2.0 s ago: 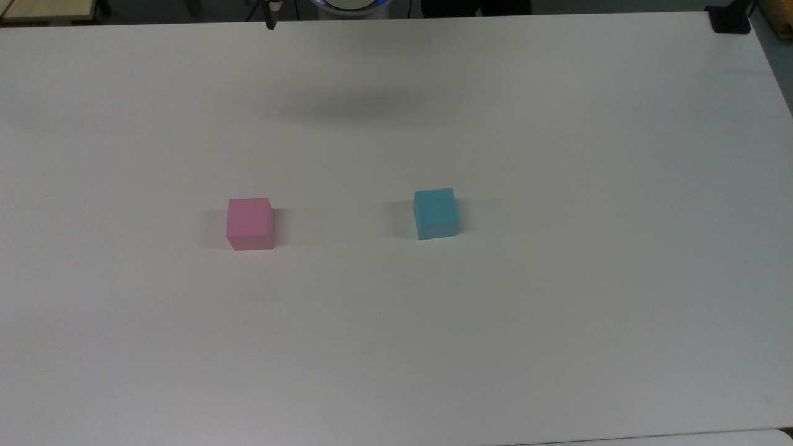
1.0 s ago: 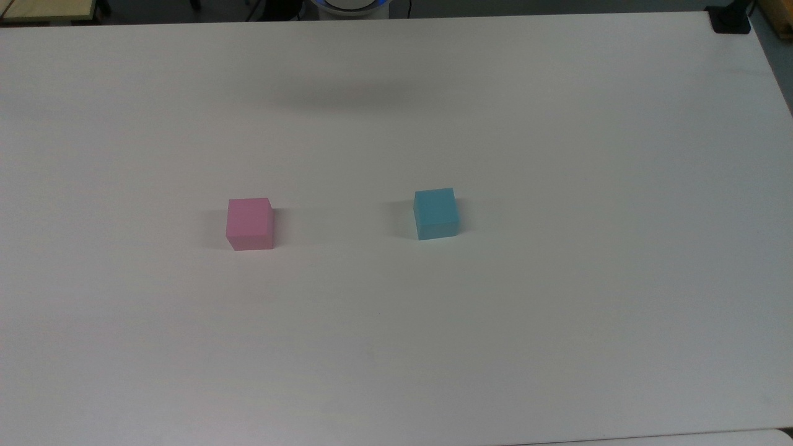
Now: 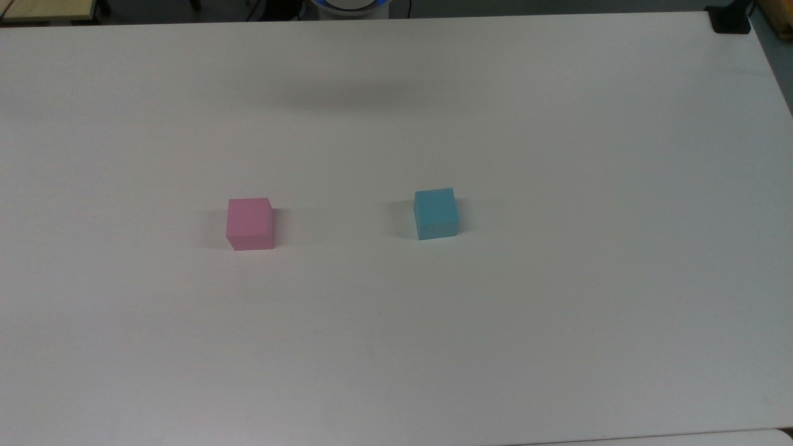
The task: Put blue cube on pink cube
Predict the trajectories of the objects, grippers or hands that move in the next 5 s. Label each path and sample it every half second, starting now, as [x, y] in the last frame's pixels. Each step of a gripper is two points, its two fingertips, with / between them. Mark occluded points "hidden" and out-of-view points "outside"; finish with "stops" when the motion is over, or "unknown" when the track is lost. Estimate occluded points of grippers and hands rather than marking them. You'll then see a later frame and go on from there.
gripper: outside outside outside/[263, 5] outside/[266, 4] [209, 6]/[285, 9] [232, 15]/[308, 15] [294, 72]/[366, 70] [362, 134]/[428, 131] [392, 171]/[453, 170] [393, 193]/[449, 193] [398, 199]/[452, 199]

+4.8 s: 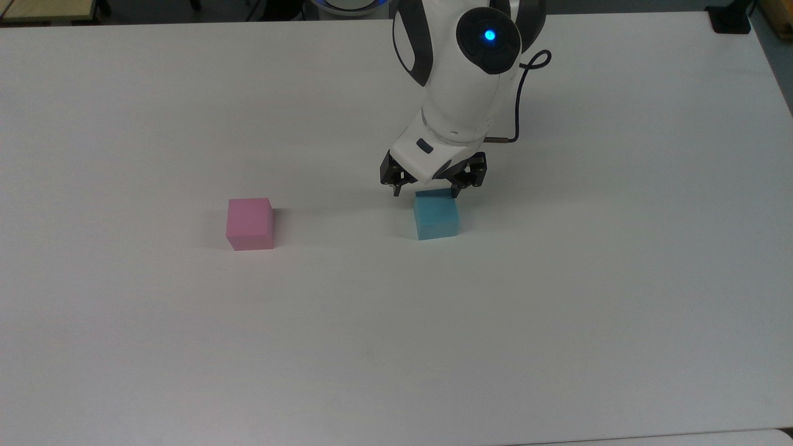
blue cube: [436, 213] [436, 213] [437, 213] [438, 213] [436, 213] [437, 215] [435, 215] [374, 190] [320, 156] [276, 127] [243, 138]
gripper: [397, 199]/[451, 199] [399, 201]/[452, 201] [401, 202]/[453, 202] [407, 202]/[460, 202] [408, 203]/[461, 203] [413, 210]/[451, 209] [419, 208]/[452, 211] [359, 181]/[397, 188] [285, 114]/[328, 121] [254, 117]/[297, 119] [214, 126]/[257, 127]

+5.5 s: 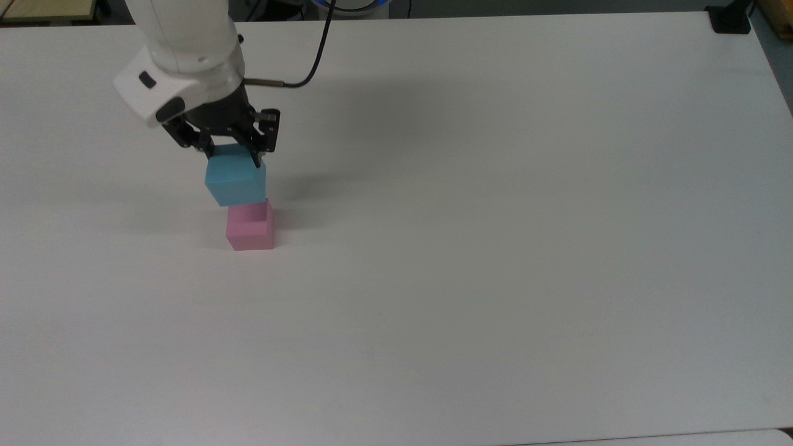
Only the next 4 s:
blue cube: [235, 175] [232, 196] [233, 204] [240, 207] stops
gripper: [212, 168]/[252, 169] [208, 190]/[247, 191] [208, 204]/[247, 207] [217, 204]/[255, 207] [209, 199]/[267, 205] [195, 168]/[260, 179] [194, 46]/[264, 69] [252, 4]/[325, 20] [239, 12]/[314, 22]

